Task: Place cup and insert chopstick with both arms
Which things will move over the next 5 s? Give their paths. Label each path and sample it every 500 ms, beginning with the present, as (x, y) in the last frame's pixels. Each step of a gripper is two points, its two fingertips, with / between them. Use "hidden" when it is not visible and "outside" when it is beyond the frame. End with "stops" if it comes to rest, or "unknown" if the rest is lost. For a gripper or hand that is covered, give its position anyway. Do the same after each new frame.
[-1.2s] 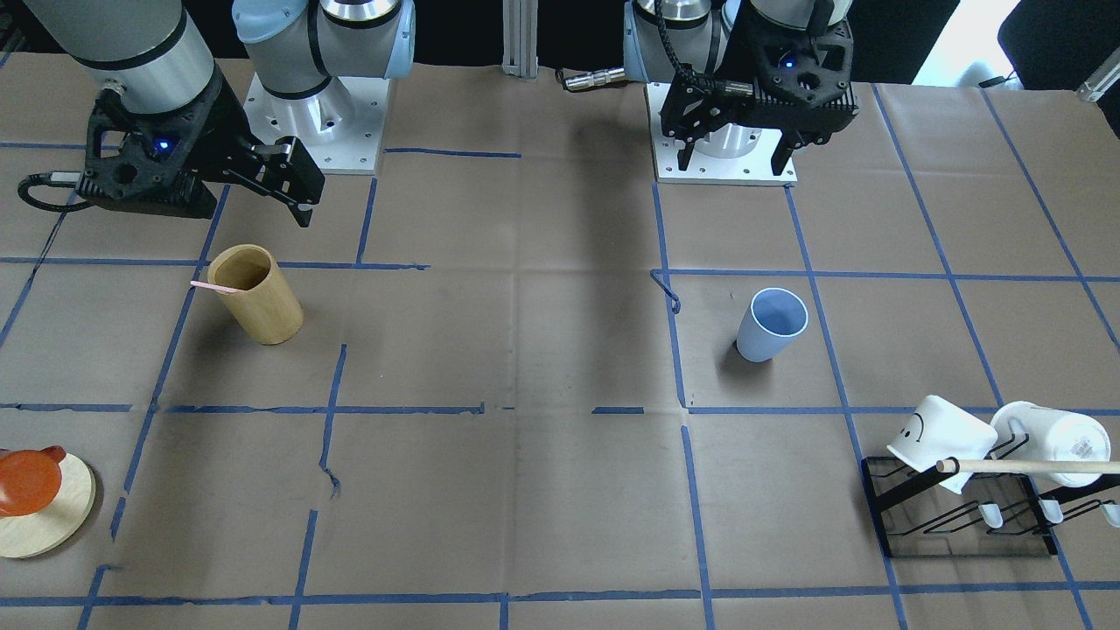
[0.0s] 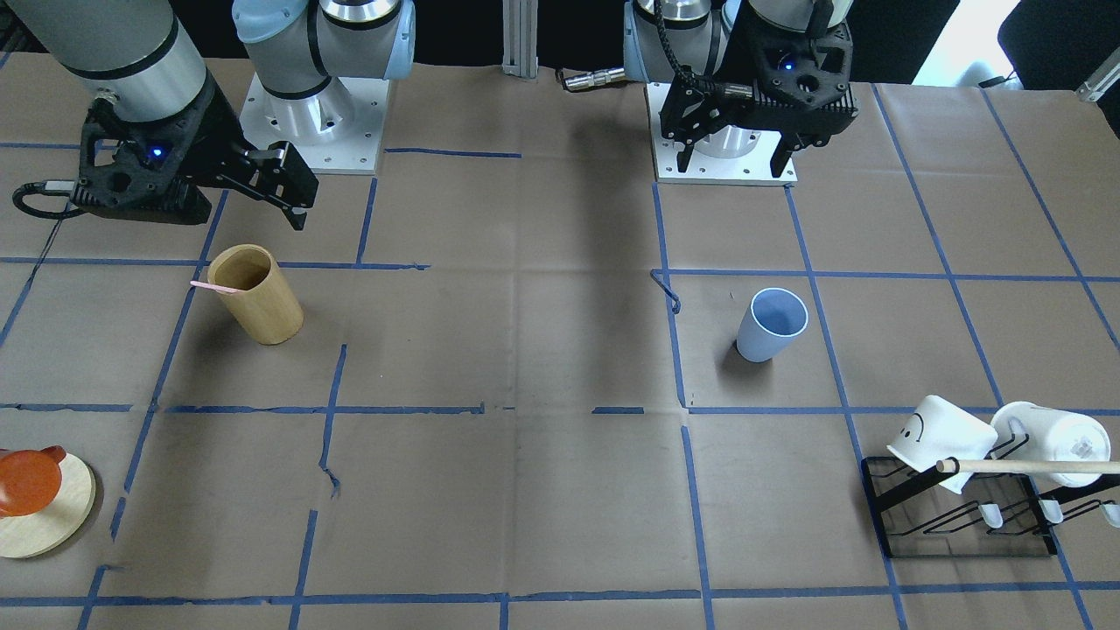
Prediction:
light blue cup: (770, 326) (770, 326) (770, 326) (770, 326) (770, 326) (770, 326) (711, 341) (652, 356) (601, 367) (566, 371) (531, 375)
pink chopstick: (233, 290) (233, 290) (233, 290) (233, 290) (233, 290) (233, 290) (213, 271) (193, 251) (185, 239) (200, 240) (216, 242)
robot's left gripper: (769, 172)/(685, 167) (775, 174)/(692, 169) (795, 213)/(719, 207) (793, 272)/(728, 265) (781, 304)/(725, 297) (761, 311)/(732, 308) (743, 318)/(740, 318) (645, 337)/(642, 338) (524, 353)/(521, 353) (492, 357)/(488, 357) (505, 368)/(471, 367)
robot's right gripper: (297, 221)/(211, 214) (237, 228)/(149, 225) (211, 254)/(126, 251) (231, 276)/(152, 274) (235, 283)/(161, 282) (220, 286)/(191, 286) (197, 284)/(192, 284) (147, 243)/(142, 243) (143, 204)/(137, 204) (167, 216)/(161, 216) (174, 224)/(168, 224)

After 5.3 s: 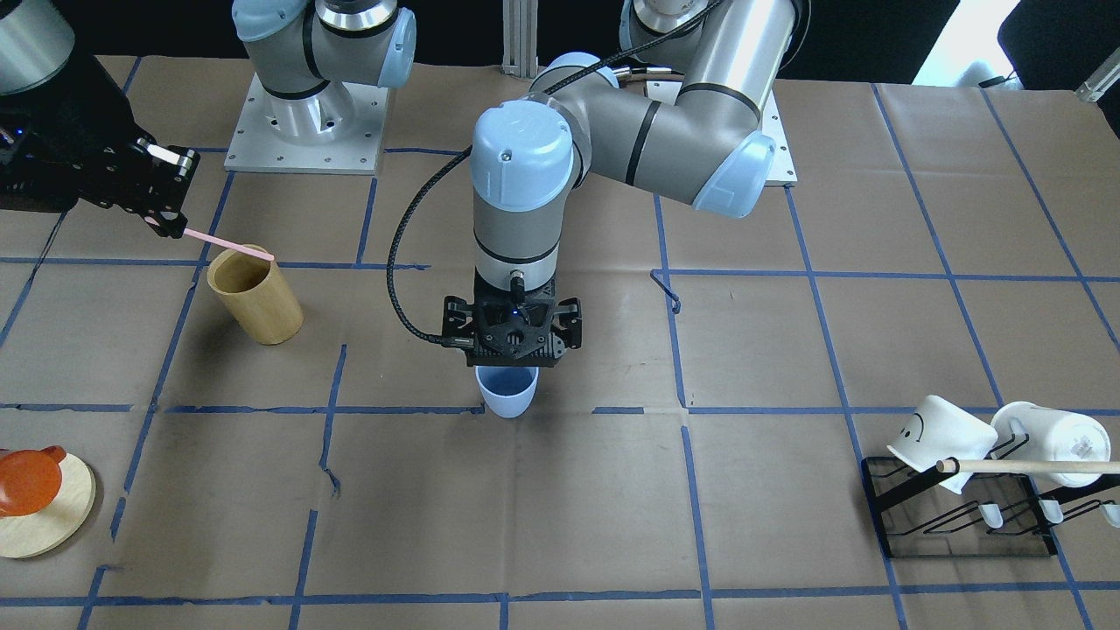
pink chopstick: (226, 243) (275, 270) (400, 317) (483, 348) hidden hidden hidden hidden (502, 387) stops
robot's left gripper: (545, 360)/(475, 358) (653, 299)/(575, 291) (722, 216)/(638, 203) (768, 220)/(681, 208) (779, 219)/(692, 209) stops
robot's right gripper: (180, 230)/(175, 229) (247, 260)/(241, 259) (365, 306)/(359, 306) (486, 344)/(480, 343) (500, 358)/(495, 357) (497, 376)/(492, 375) (498, 384)/(486, 381) (494, 394)/(431, 378) (391, 322)/(302, 311) (322, 257)/(237, 247) (312, 253)/(227, 241)

